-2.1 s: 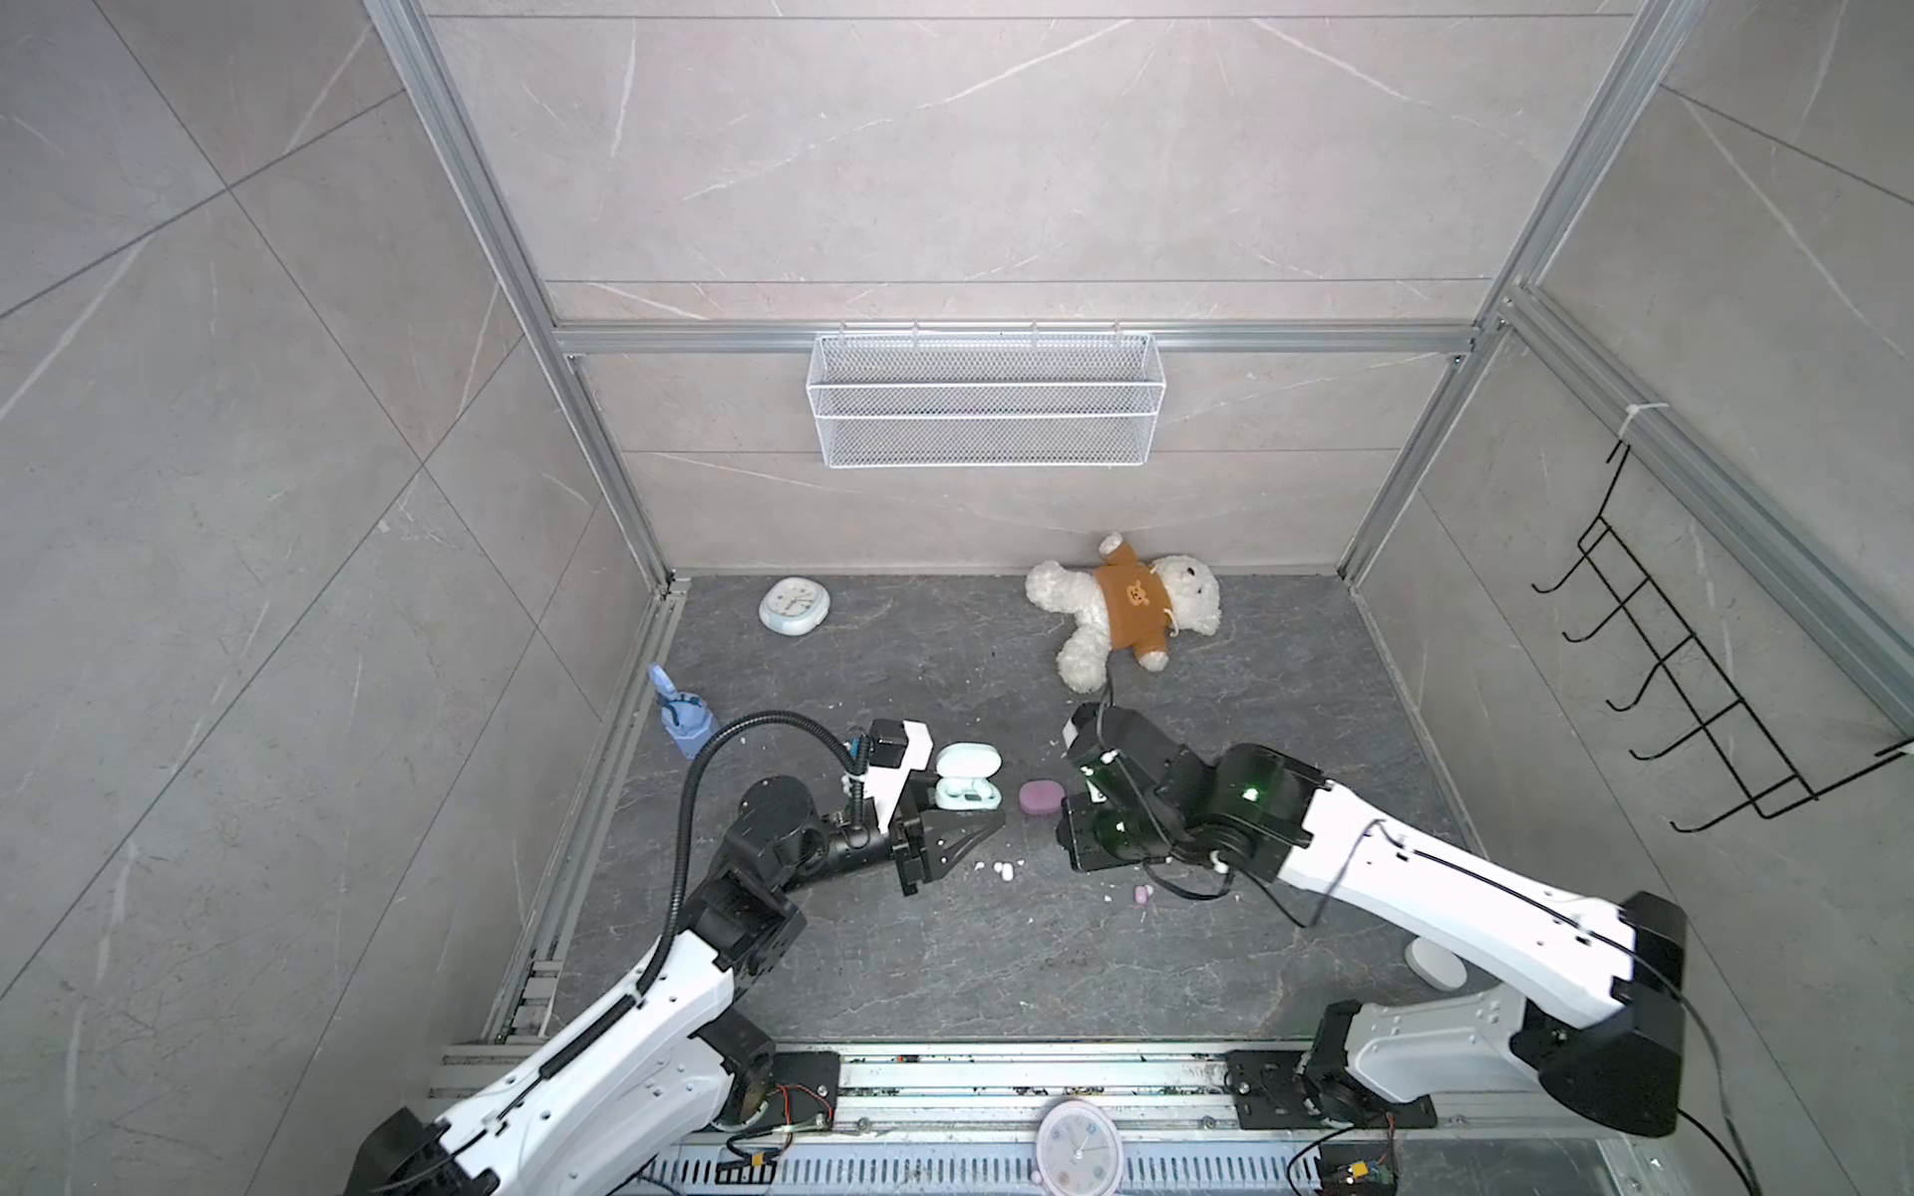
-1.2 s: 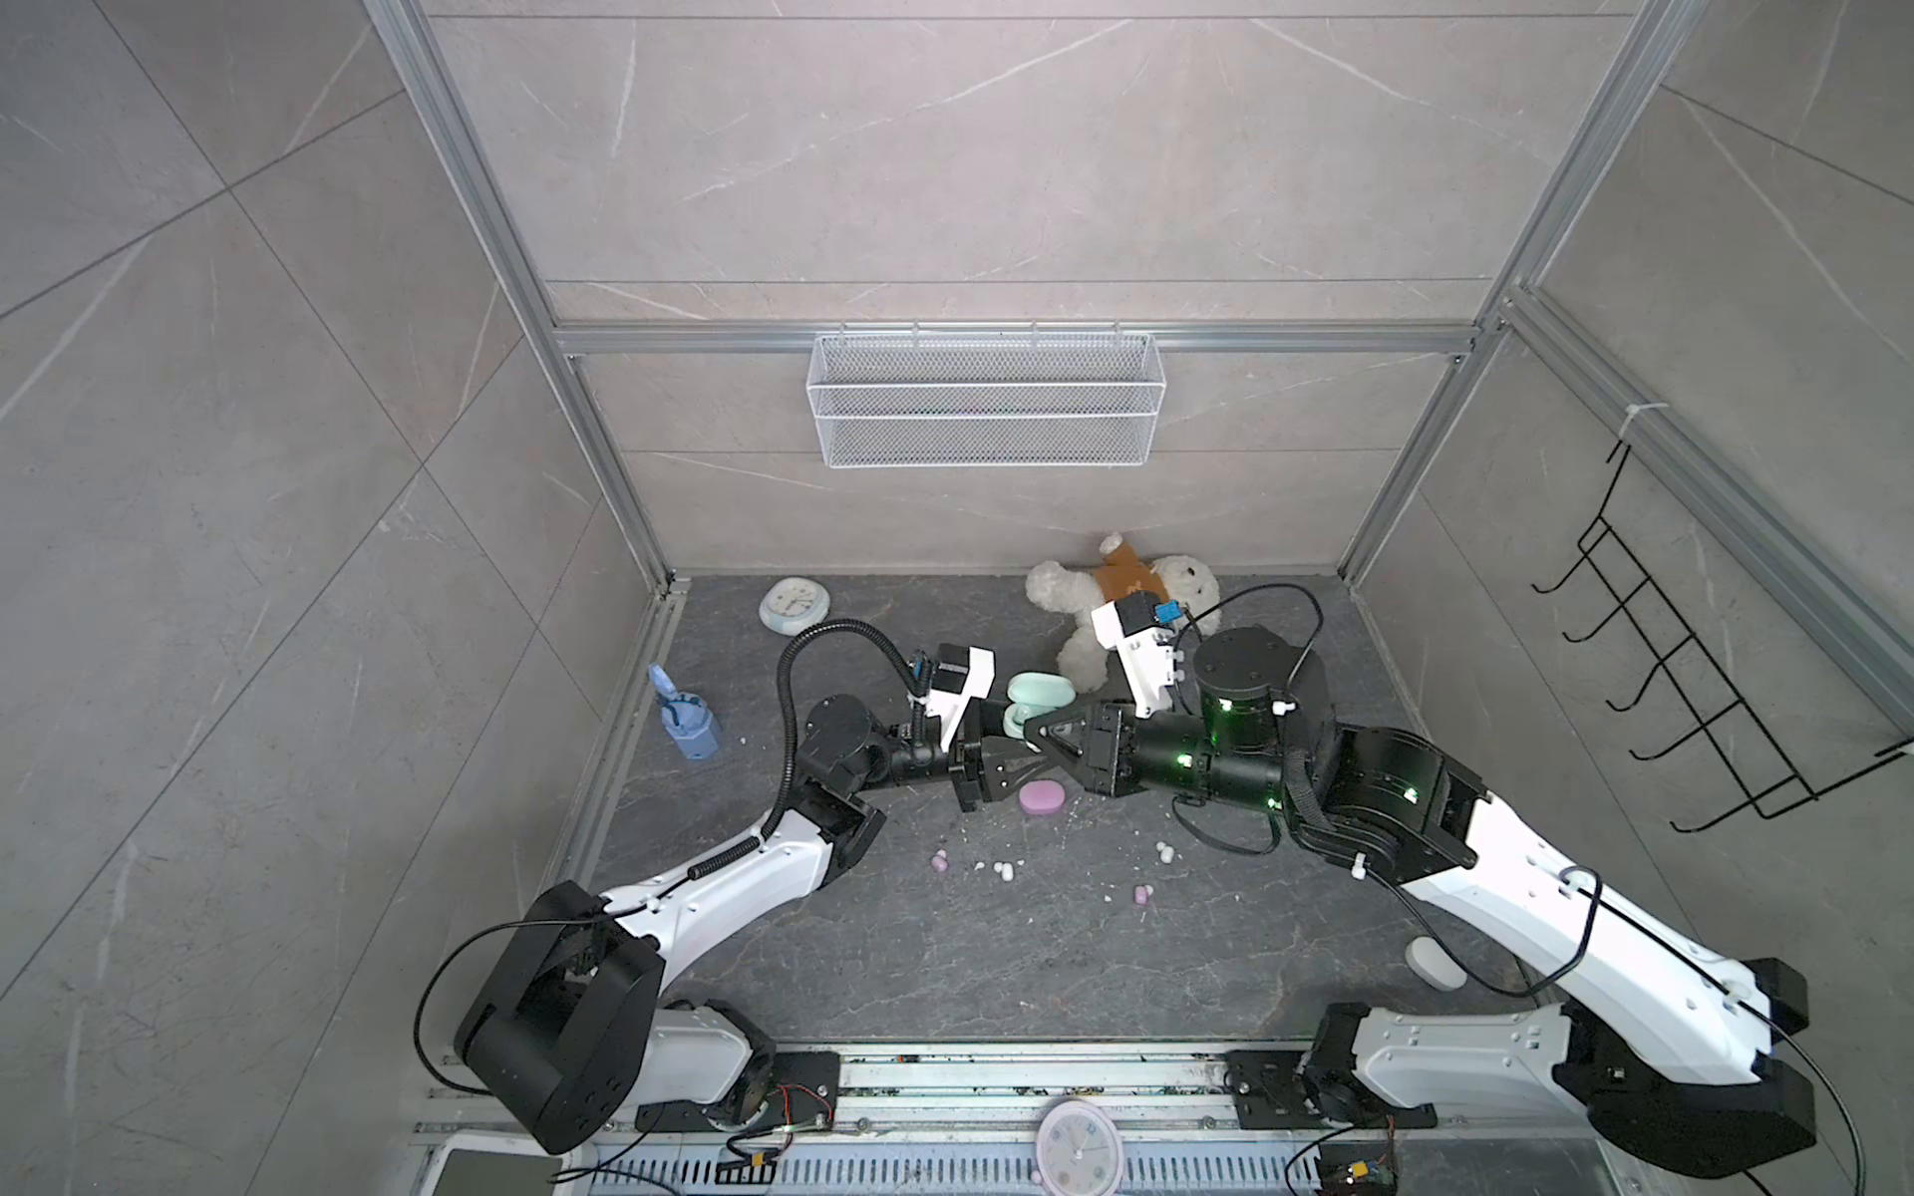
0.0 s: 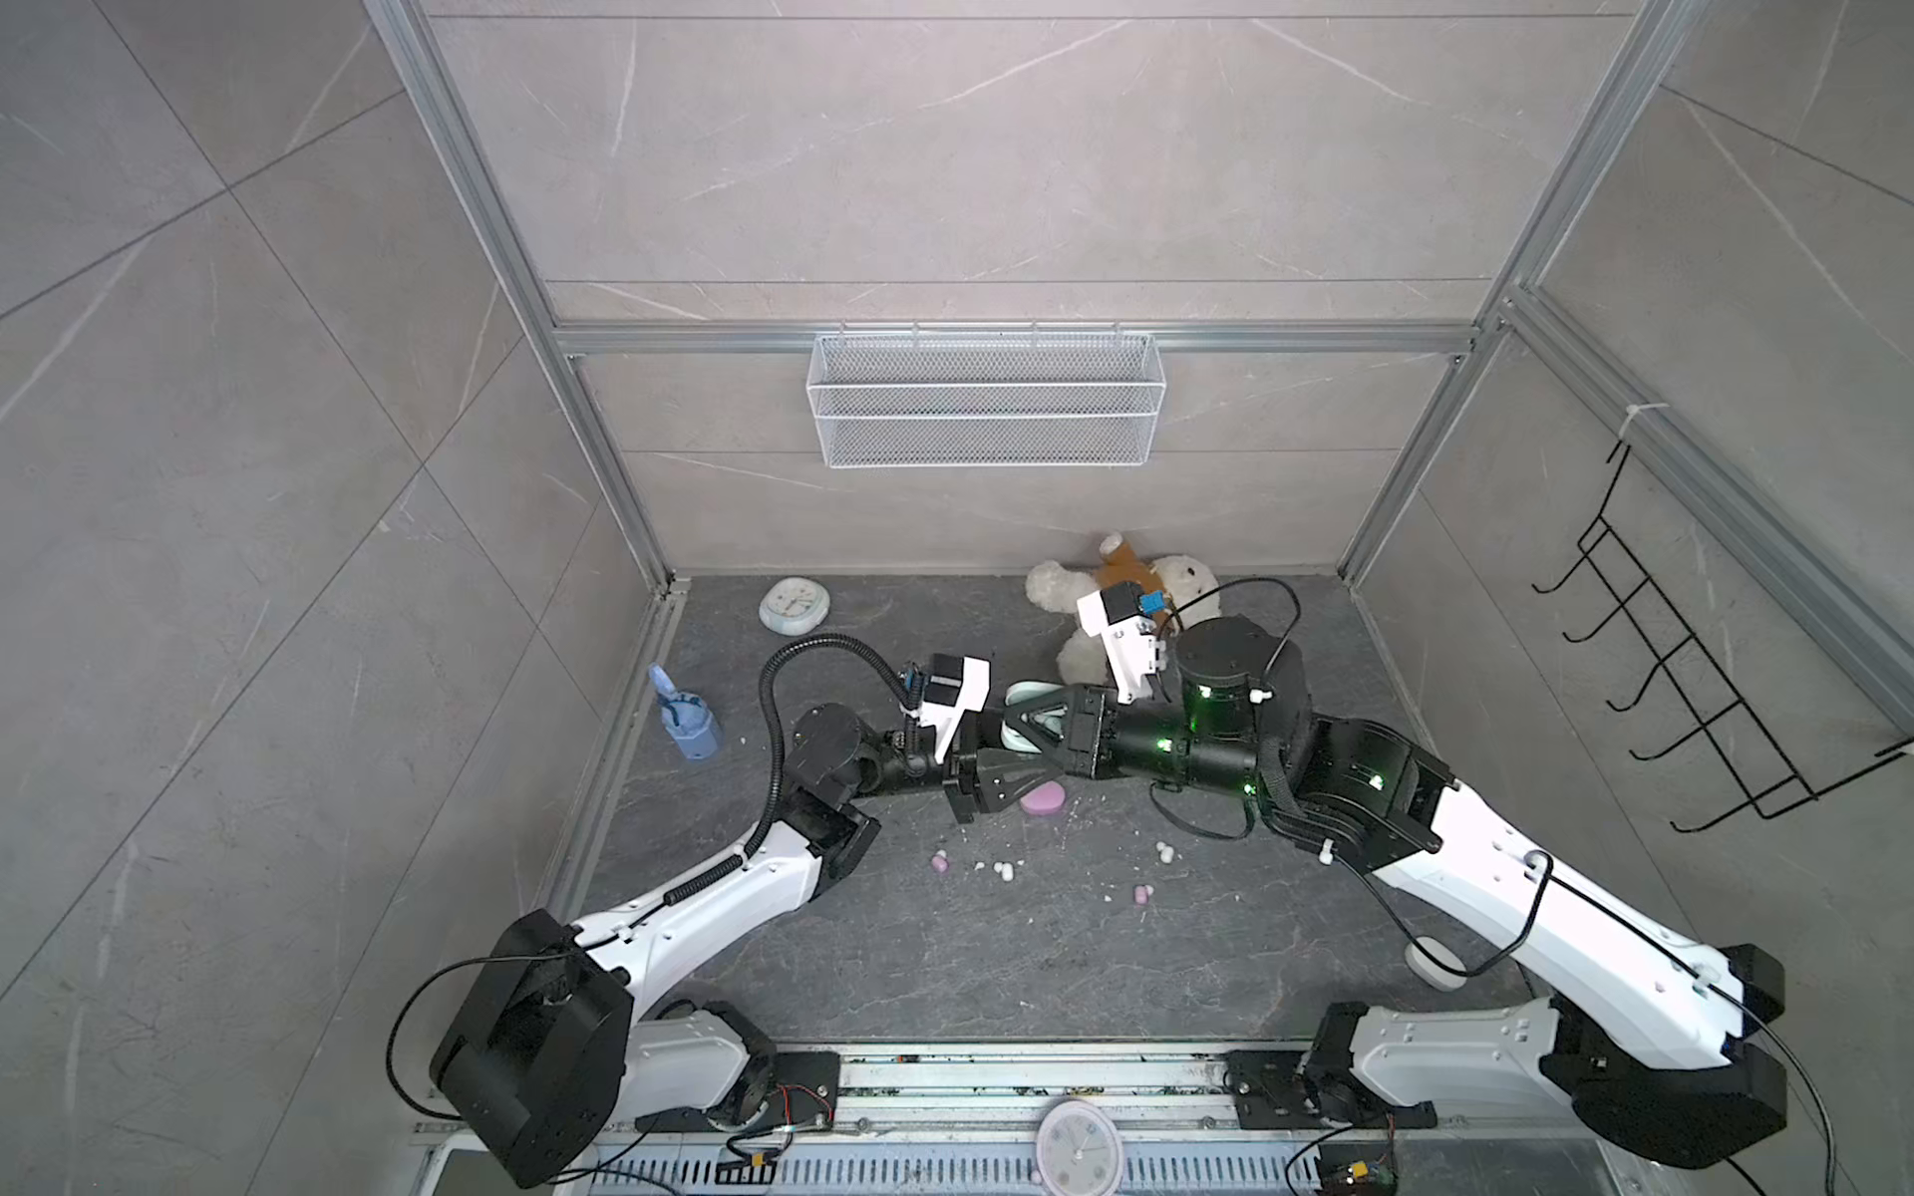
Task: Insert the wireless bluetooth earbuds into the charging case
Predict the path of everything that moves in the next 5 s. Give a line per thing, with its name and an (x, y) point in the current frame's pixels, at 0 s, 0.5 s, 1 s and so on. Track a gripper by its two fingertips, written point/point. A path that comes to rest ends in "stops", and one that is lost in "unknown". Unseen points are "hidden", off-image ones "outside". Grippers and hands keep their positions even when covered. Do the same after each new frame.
mint green charging case: (1032, 715) (1032, 718) (1035, 718) (1028, 730) (1017, 752) (1014, 768) (1009, 783) (1005, 798) (1005, 803) (1005, 806) (1029, 802)
robot's left gripper: (1067, 727)/(1070, 763) (1067, 731)/(1069, 766) (1066, 731)/(1069, 766) (1058, 739)/(1061, 775) (1043, 761)/(1047, 798) (1043, 764)/(1047, 800) (1030, 776)/(1038, 811) (1022, 800)/(1029, 833) stops
robot's right gripper: (1006, 715)/(1016, 715) (1003, 717)/(1022, 718) (1015, 723)/(1039, 724) (1043, 706)/(1070, 708) (1025, 702)/(1062, 702) (1017, 763)/(1050, 761) (1016, 773)/(1080, 779) (996, 775)/(1056, 794) (979, 783)/(1028, 801) (972, 793)/(1016, 810) (975, 796)/(1013, 811)

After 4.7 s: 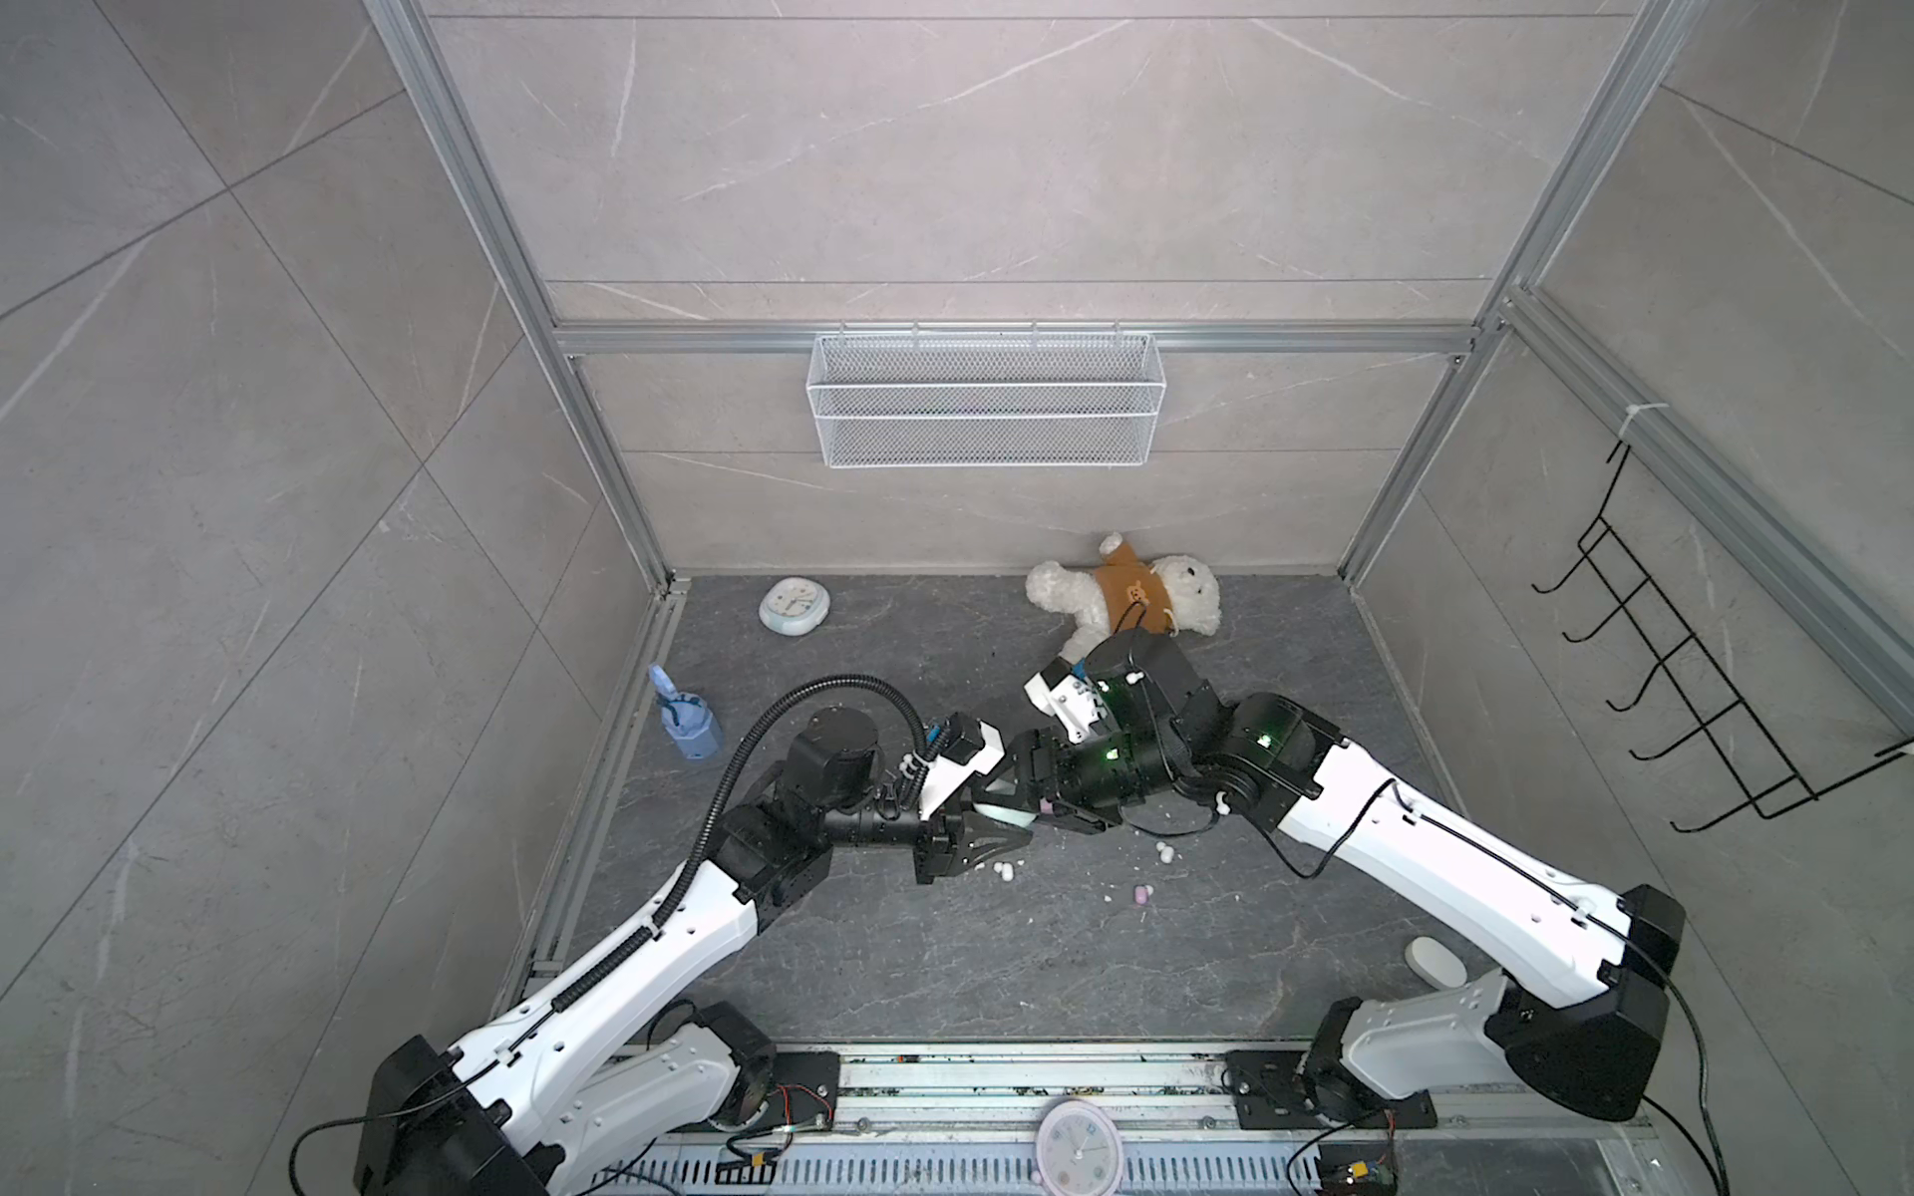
mint green charging case: (1005, 807) (1045, 799) (1114, 780) (1234, 764) (1251, 770) stops
white charging case: (1435, 963) (1435, 963) (1435, 963) (1435, 963) hidden hidden hidden (1435, 963) (1435, 963) (1435, 963) (1409, 929)
robot's left gripper: (1021, 806)/(1029, 838) (1019, 798)/(1031, 842) (989, 767)/(1027, 836) (956, 764)/(1010, 815) (941, 767)/(1000, 810) (941, 773)/(1001, 814) stops
robot's right gripper: (974, 796)/(1013, 811) (976, 795)/(1015, 810) (1091, 757)/(1129, 779) (1230, 745)/(1271, 770) (1232, 758)/(1271, 781) (1219, 752)/(1274, 786) (1277, 743)/(1342, 793) (1396, 847)/(1451, 927) (1445, 912)/(1481, 1002) (1426, 913)/(1453, 1000) (1412, 884)/(1436, 970)

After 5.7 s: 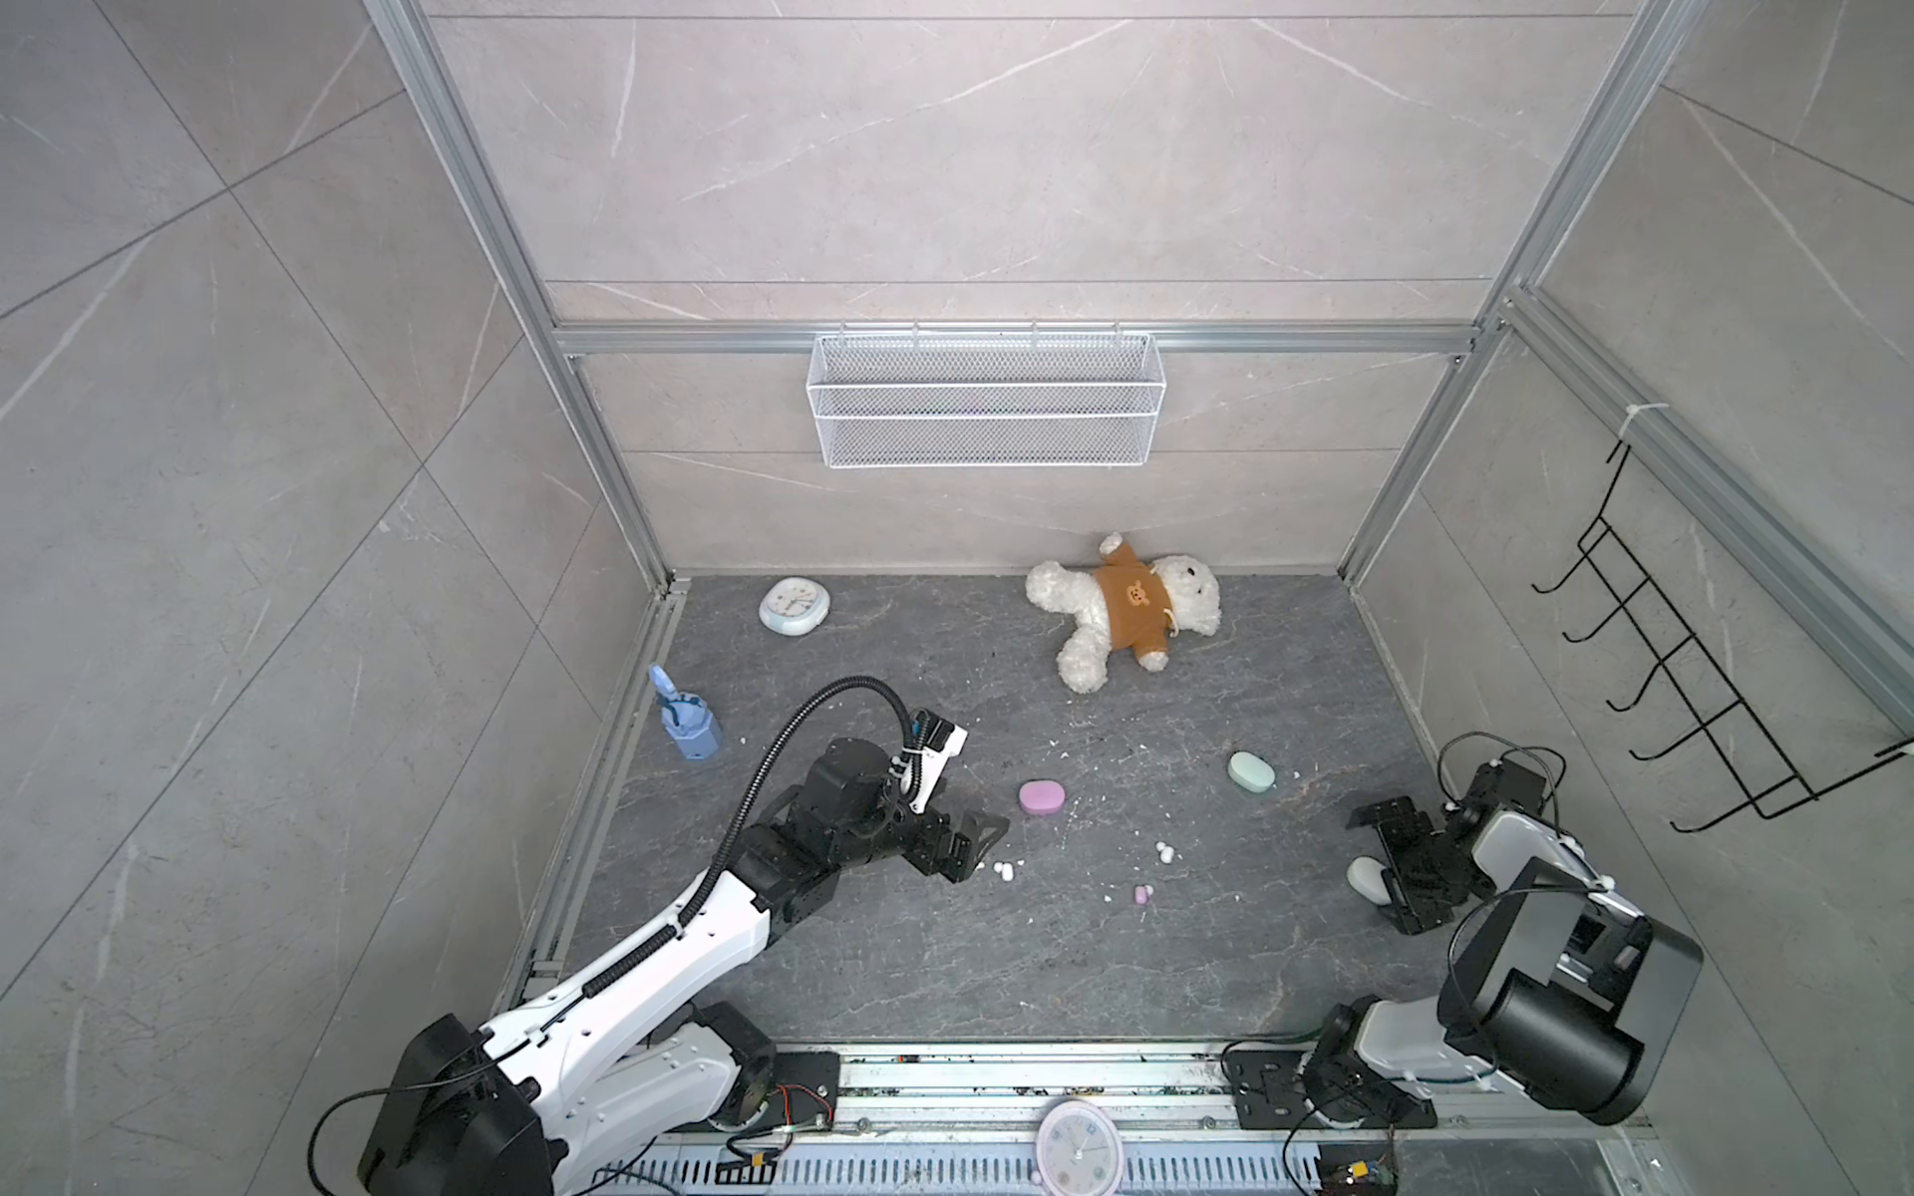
white charging case: (1373, 882) (1358, 858) (1358, 858) (1358, 858) (1339, 848) (1320, 838) (1301, 828) (1223, 819) (1133, 816) (1071, 810) (1062, 810)
robot's left gripper: (949, 785)/(1006, 826) (948, 784)/(1005, 825) (942, 778)/(1001, 819) (940, 777)/(1000, 817) (940, 777)/(999, 817) (938, 776)/(998, 815) (948, 784)/(1004, 828) (971, 791)/(1020, 844) (1010, 807)/(1038, 880) (1042, 797)/(1057, 871) (1052, 796)/(1063, 854)
robot's right gripper: (1348, 829)/(1379, 907) (1326, 816)/(1369, 887) (1333, 834)/(1395, 895) (1331, 836)/(1394, 887) (1333, 850)/(1383, 887) (1325, 847)/(1369, 879) (1274, 817)/(1314, 849) (1197, 812)/(1236, 839) (1107, 813)/(1144, 832) (1046, 806)/(1080, 822) (1032, 801)/(1065, 819)

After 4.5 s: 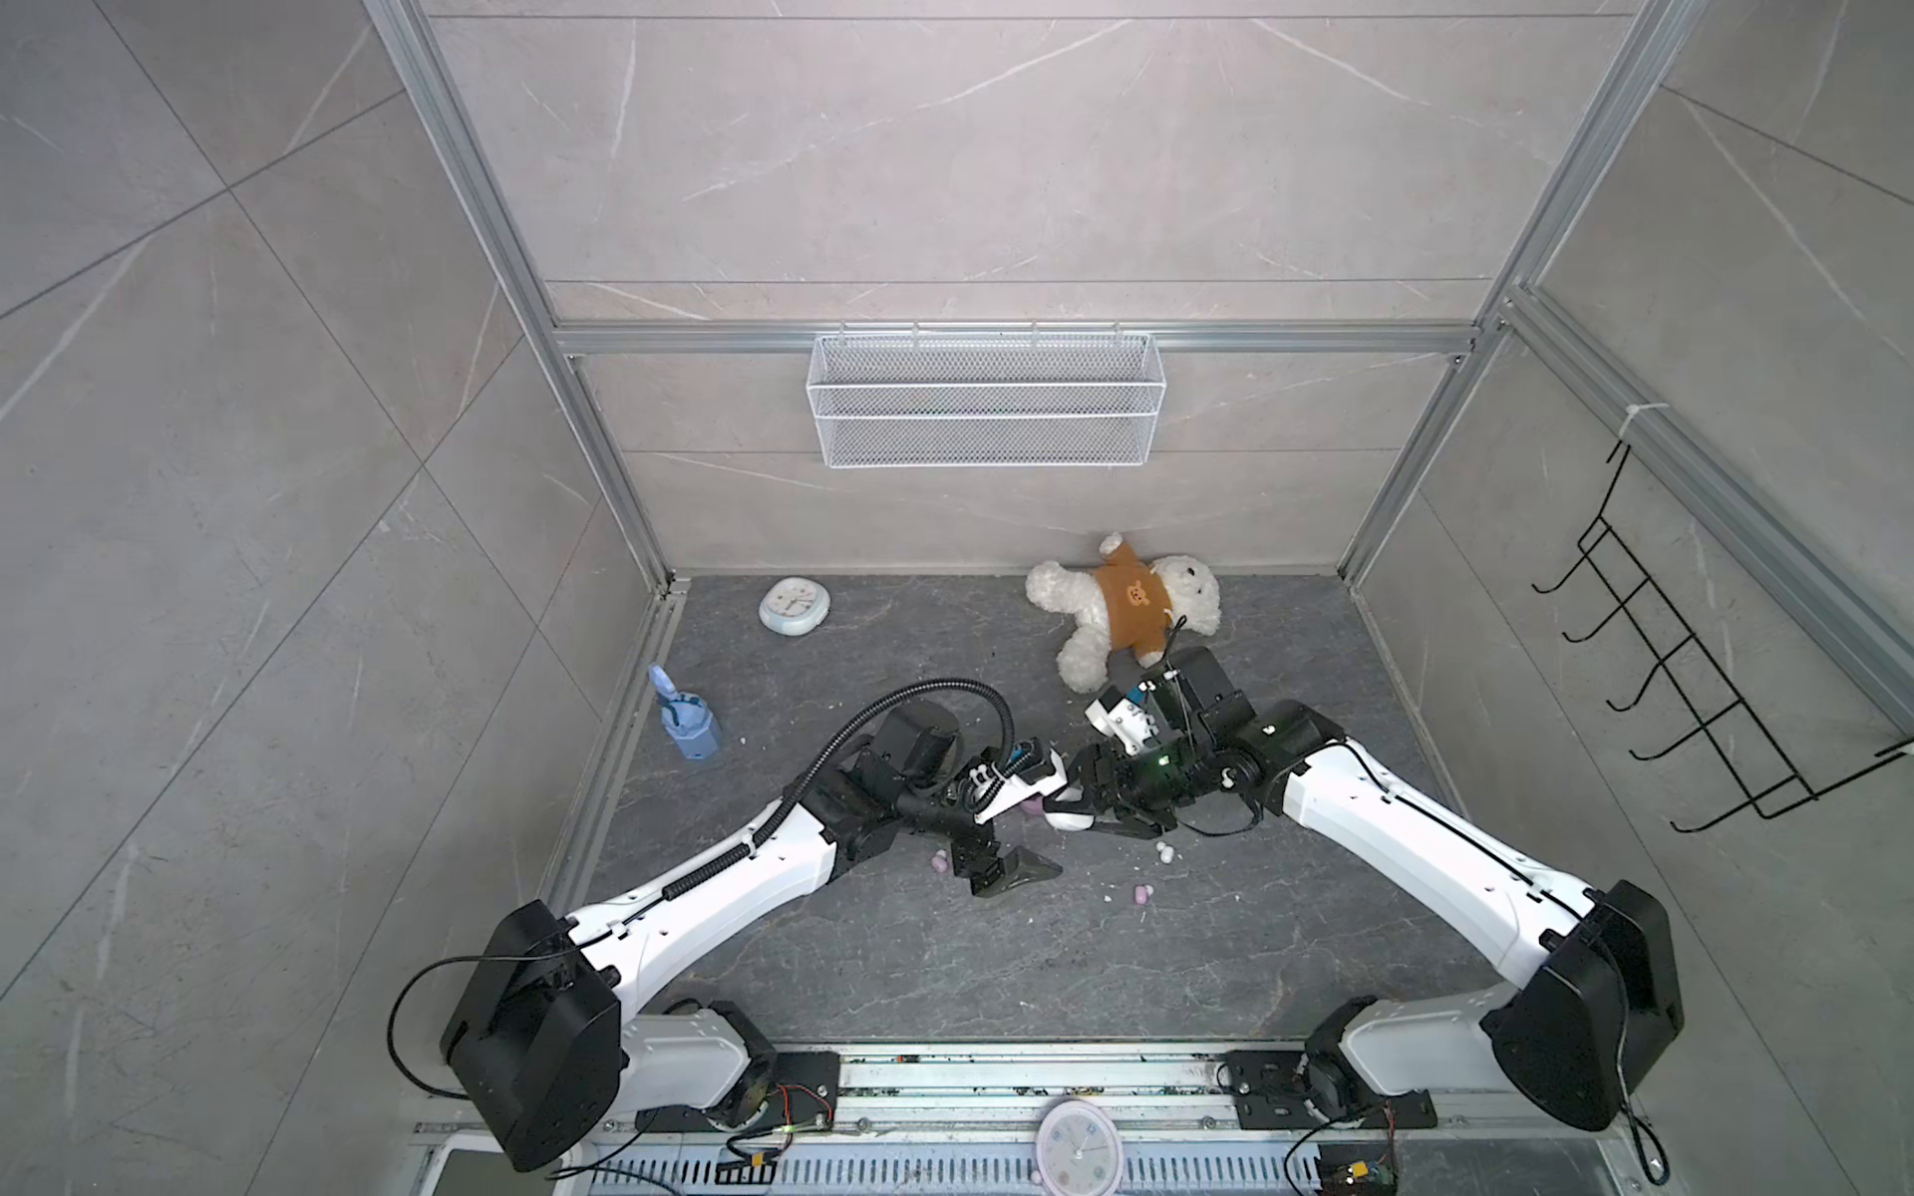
robot's right gripper: (1046, 806)/(1080, 823) (1032, 801)/(1065, 819) (1030, 802)/(1063, 821) (1028, 805)/(1059, 825) (1027, 807)/(1058, 827) (1026, 806)/(1058, 828) (1024, 804)/(1061, 829) (1026, 805)/(1072, 834) (1056, 785)/(1108, 822) (1111, 767)/(1168, 766) (1073, 839)/(1125, 785)

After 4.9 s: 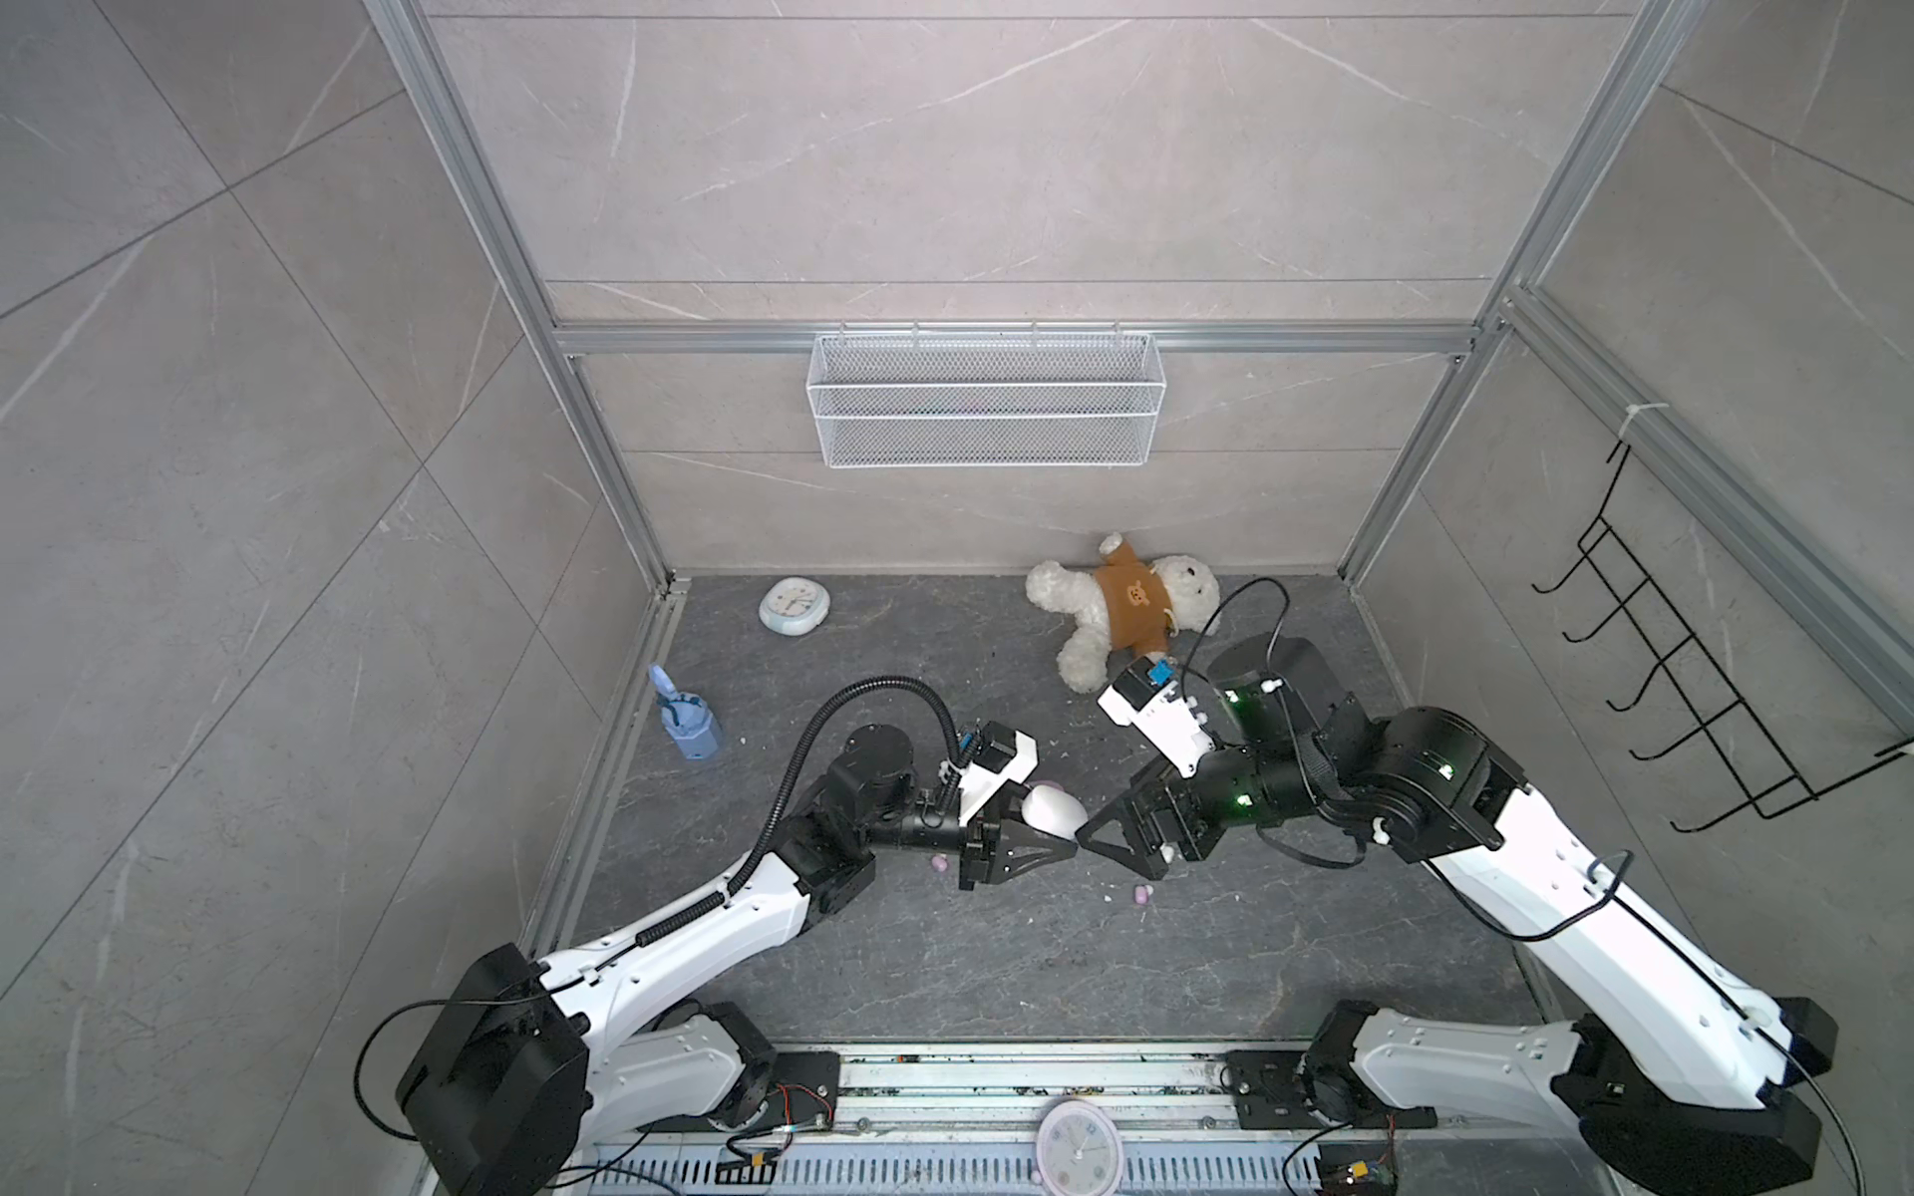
robot's left gripper: (1071, 819)/(1074, 851) (1072, 823)/(1074, 855) (1070, 823)/(1073, 852) (1070, 823)/(1072, 852) (1069, 822)/(1072, 850) (1068, 828)/(1071, 854) (1064, 836)/(1067, 858) (1064, 830)/(1067, 852) (1043, 804)/(1059, 861) (1022, 784)/(1046, 873) (1035, 788)/(1053, 883)
robot's right gripper: (1080, 837)/(1131, 786) (1055, 838)/(1111, 780) (1062, 806)/(1125, 749) (1037, 827)/(1087, 779) (1036, 824)/(1066, 795) (1037, 814)/(1059, 793) (1028, 830)/(1055, 807) stops

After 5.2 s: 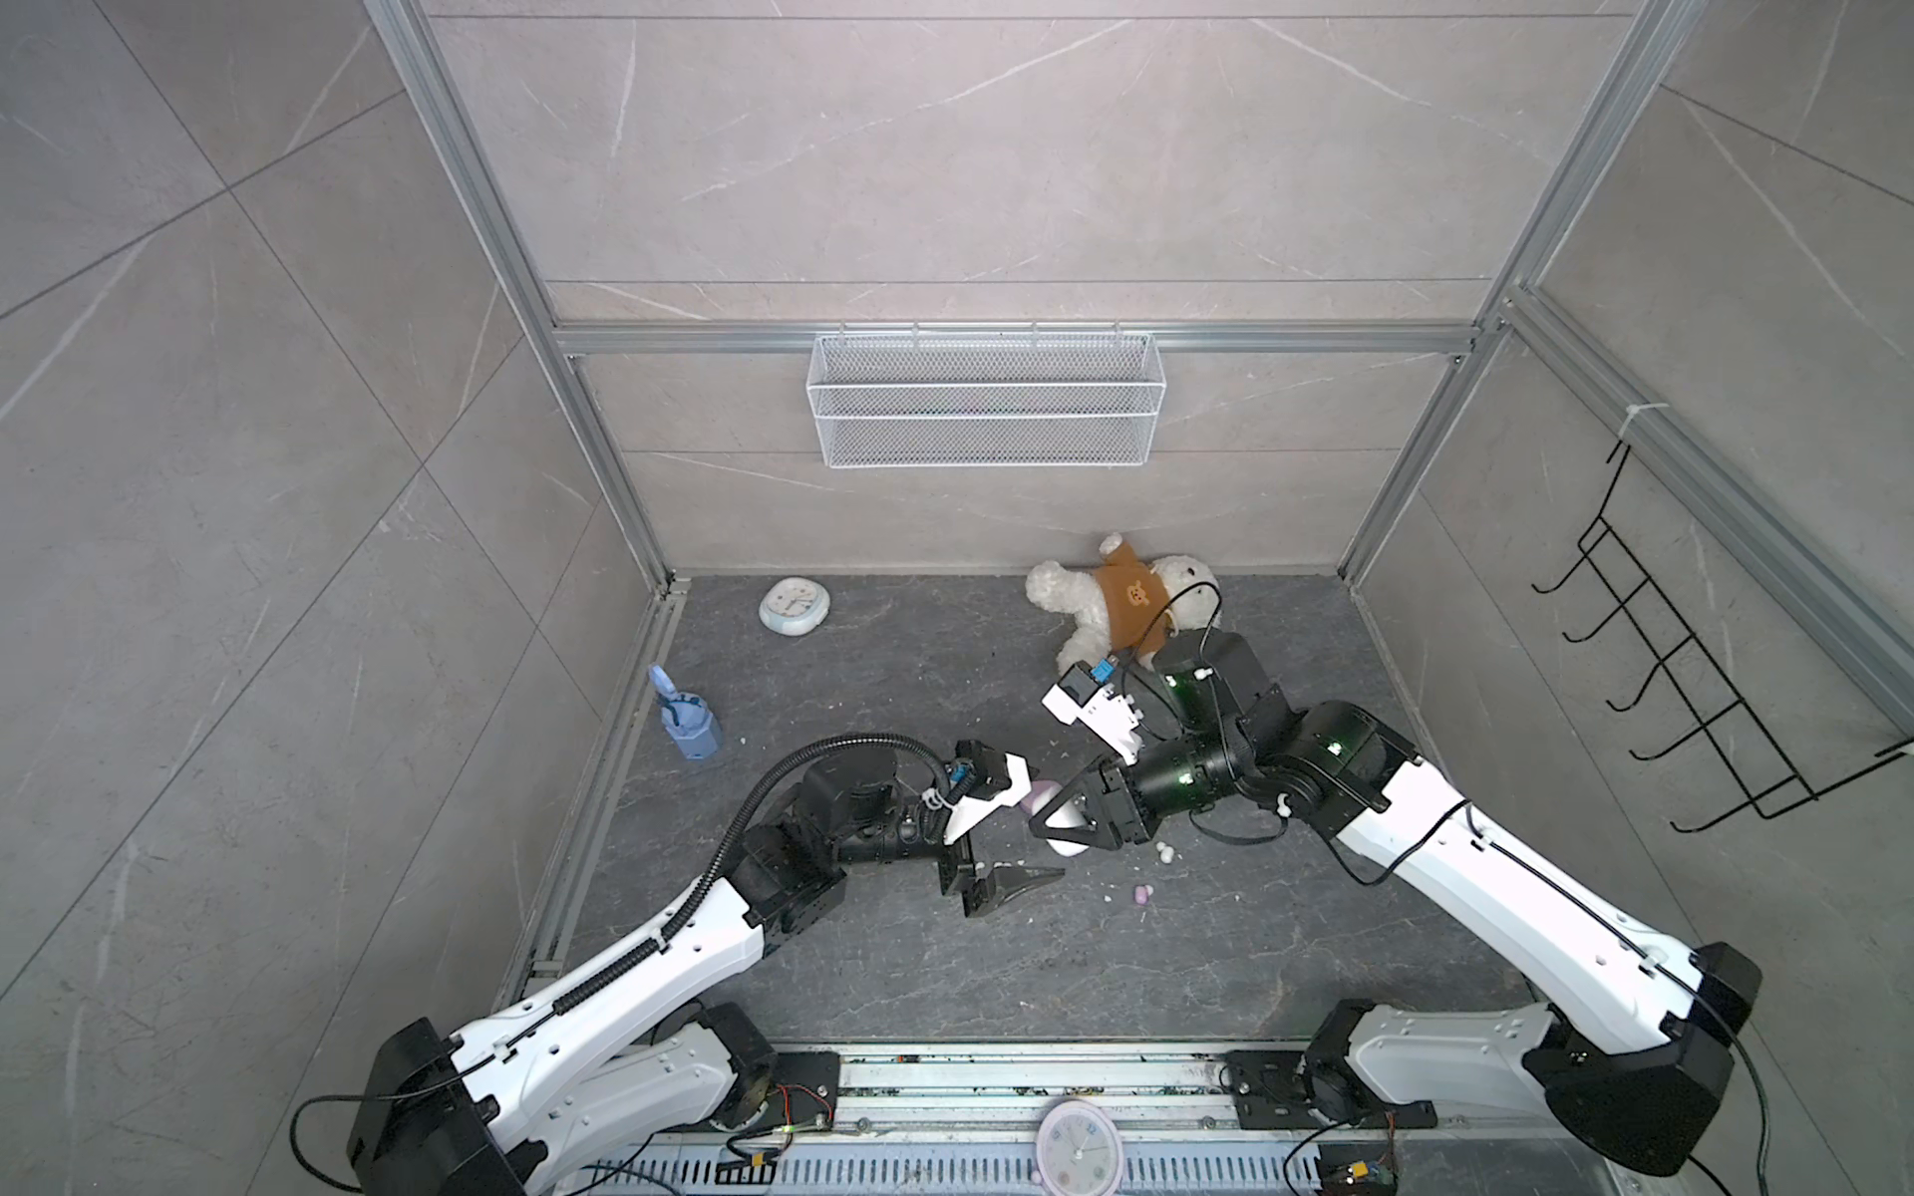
robot's left gripper: (1040, 777)/(1060, 873) (1060, 774)/(1084, 869) (1060, 777)/(1080, 848) (1057, 784)/(1075, 842) (1057, 788)/(1074, 845) (1052, 796)/(1068, 854) (1052, 798)/(1067, 856) (1051, 801)/(1066, 860) (1041, 799)/(1065, 895) (1059, 813)/(1073, 906) (1058, 800)/(1068, 878)
robot's right gripper: (1032, 829)/(1047, 815) (1015, 821)/(1029, 811) (1015, 814)/(1028, 807) (1015, 815)/(1029, 809) (1015, 819)/(1031, 812) (1023, 825)/(1045, 819) (1025, 827)/(1047, 822) (1026, 830)/(1044, 823) (1058, 824)/(1073, 811) (1081, 842)/(1090, 817) (1079, 852)/(1085, 824)

